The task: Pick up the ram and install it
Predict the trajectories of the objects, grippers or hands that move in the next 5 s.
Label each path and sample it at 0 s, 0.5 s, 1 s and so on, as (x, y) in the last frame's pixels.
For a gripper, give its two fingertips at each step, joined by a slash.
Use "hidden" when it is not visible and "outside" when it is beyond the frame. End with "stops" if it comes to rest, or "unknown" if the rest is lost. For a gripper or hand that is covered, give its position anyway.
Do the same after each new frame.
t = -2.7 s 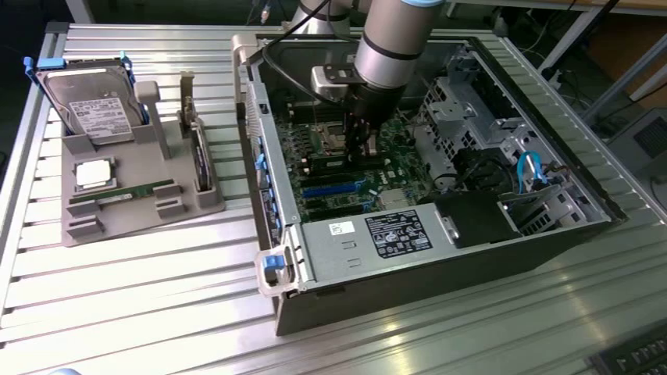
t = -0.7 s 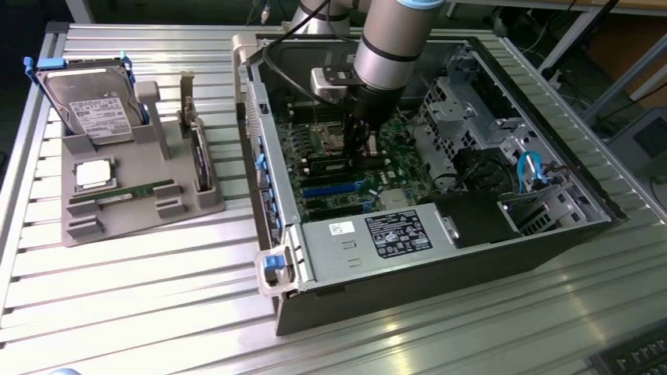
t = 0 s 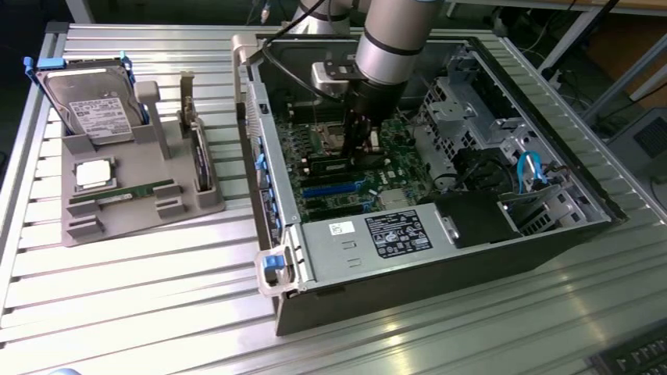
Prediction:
black robot gripper: (350, 166)/(347, 148) (353, 160)/(349, 142) (355, 155)/(351, 137) (358, 152)/(353, 134) (360, 149)/(355, 131) (361, 147)/(356, 129) (362, 145)/(356, 127) (362, 145)/(356, 127) (365, 144)/(360, 126) (371, 141)/(366, 124) (378, 139)/(372, 122)

